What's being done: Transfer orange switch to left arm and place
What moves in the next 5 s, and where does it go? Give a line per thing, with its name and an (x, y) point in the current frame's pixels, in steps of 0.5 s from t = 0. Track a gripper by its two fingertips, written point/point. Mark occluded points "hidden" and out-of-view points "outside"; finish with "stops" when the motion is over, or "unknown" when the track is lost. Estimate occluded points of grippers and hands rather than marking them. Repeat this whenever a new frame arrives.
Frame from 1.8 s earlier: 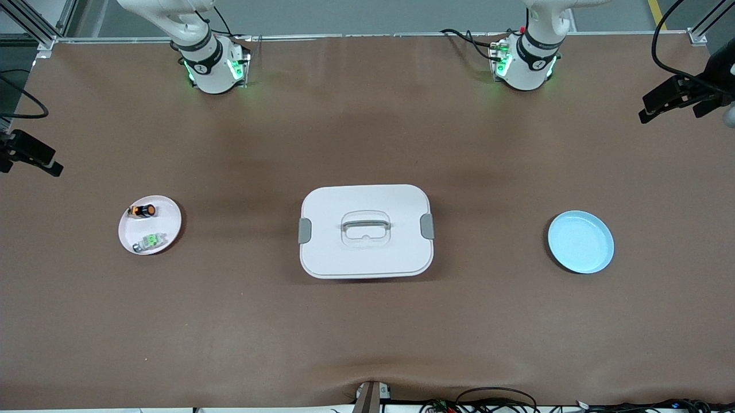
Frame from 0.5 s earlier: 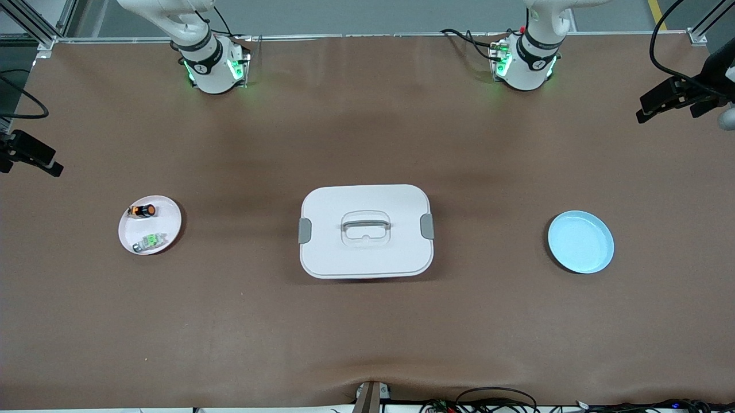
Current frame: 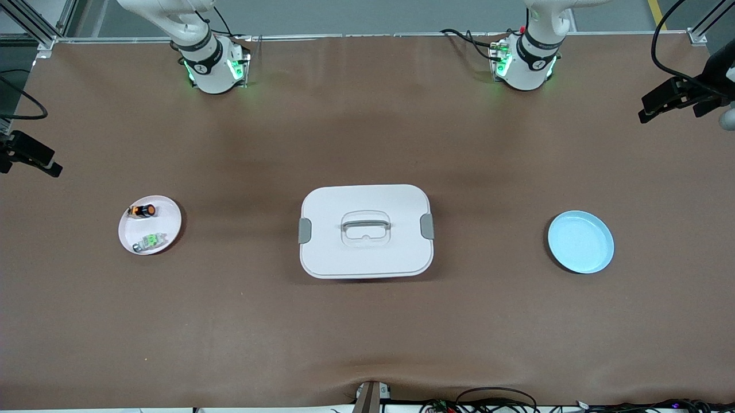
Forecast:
robot's left gripper: (642, 120)/(692, 114) (641, 120)/(690, 115) (639, 120)/(689, 115) (638, 120)/(688, 115) (628, 132)/(676, 128) (630, 150)/(675, 144) (625, 165)/(669, 159) (619, 164)/(661, 161) (622, 151)/(665, 148) (613, 159)/(654, 156) (616, 161)/(657, 157)
robot's right gripper: (11, 169)/(58, 173) (25, 174)/(70, 178) (61, 190)/(98, 195) (86, 203)/(119, 206) (95, 210)/(125, 211) (107, 211)/(136, 212) (120, 209)/(147, 209) (123, 214)/(150, 213) stops

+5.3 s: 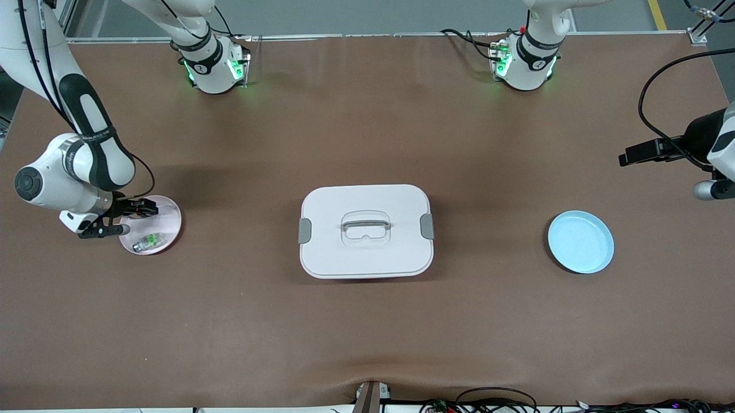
orange and black switch: (145, 209) (147, 205) (137, 199) (133, 187) (161, 171) (213, 155) (265, 138) (332, 127) (392, 134) (416, 145) (429, 147)
robot's left gripper: (621, 161)/(663, 157) (621, 161)/(661, 157) (623, 159)/(659, 155) (624, 157)/(658, 153) (618, 155)/(653, 152) (608, 155)/(642, 152) (608, 155)/(642, 152) (608, 155)/(642, 152) (607, 156)/(636, 154) (551, 157)/(556, 157) (525, 150)/(549, 151)
robot's right gripper: (133, 214)/(155, 211) (136, 211)/(156, 207) (125, 205)/(145, 201) (113, 193)/(136, 191) (134, 170)/(159, 172) (174, 152)/(200, 159) (240, 127)/(265, 140) (319, 113)/(339, 130) (391, 123)/(405, 146) (430, 135)/(437, 160) (442, 141)/(444, 168)

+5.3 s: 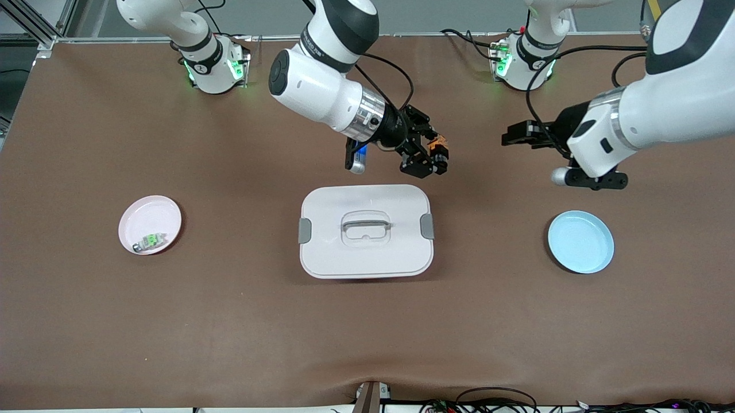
orange and black switch: (435, 148) (437, 147) (438, 147) (438, 147) (438, 147) (456, 160) (474, 173) hidden hidden hidden hidden
robot's left gripper: (504, 140)/(531, 143) (474, 136)/(500, 146) (457, 135)/(480, 149) (441, 142)/(462, 157) (431, 141)/(446, 152) (433, 143)/(444, 151) (460, 160)/(473, 167) (507, 177)/(521, 183) (554, 199)/(567, 208) (585, 219)/(595, 231) (588, 235)/(592, 249)
robot's right gripper: (443, 143)/(444, 170) (445, 141)/(447, 168) (445, 141)/(447, 168) (445, 141)/(447, 168) (445, 141)/(447, 168) (445, 141)/(447, 169) (445, 138)/(447, 173) (442, 138)/(444, 175) (387, 120)/(398, 155) (294, 111)/(321, 135) (229, 130)/(265, 141)

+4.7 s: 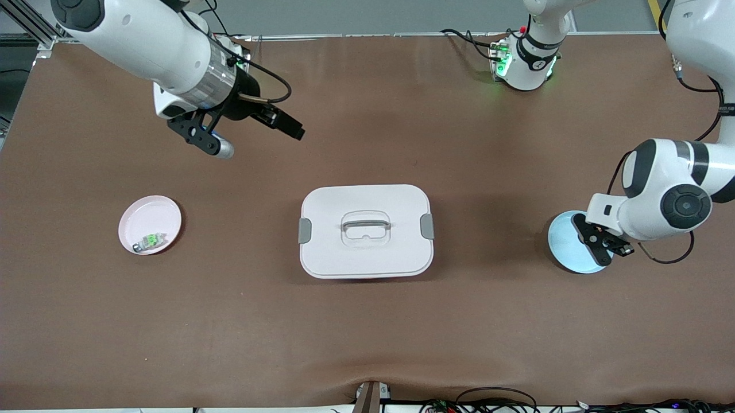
robot's left gripper: (592, 226)/(600, 238) (588, 241)/(590, 254) (583, 243)/(584, 256) (582, 239)/(582, 252) (581, 232)/(585, 258) (583, 228)/(603, 258) (596, 232)/(628, 258) (612, 219)/(652, 234) (623, 200)/(668, 201) (665, 191)/(713, 190) (642, 159)/(687, 157)
robot's right gripper: (268, 117)/(301, 135) (198, 137)/(235, 144) (134, 150)/(173, 151) (84, 156)/(124, 159) (51, 155)/(92, 159) (45, 154)/(86, 158) (38, 154)/(79, 159) (29, 153)/(70, 159) (35, 154)/(76, 159) (6, 149)/(51, 155) (2, 148)/(47, 154)

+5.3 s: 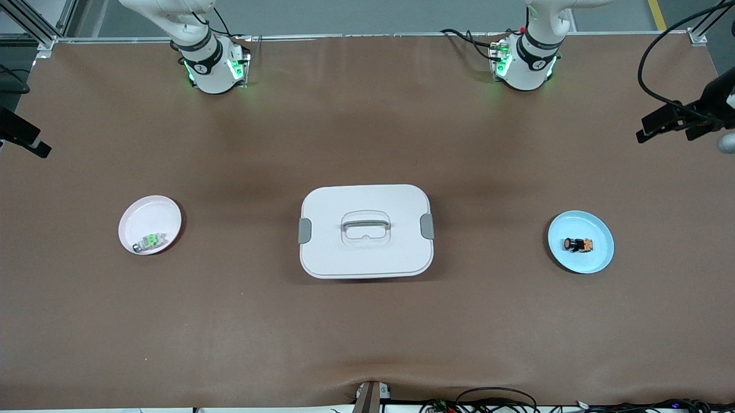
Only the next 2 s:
robot's left gripper: (639, 140)/(684, 138) (622, 117)/(668, 119) (621, 105)/(671, 110) (613, 105)/(662, 108) (624, 105)/(675, 108)

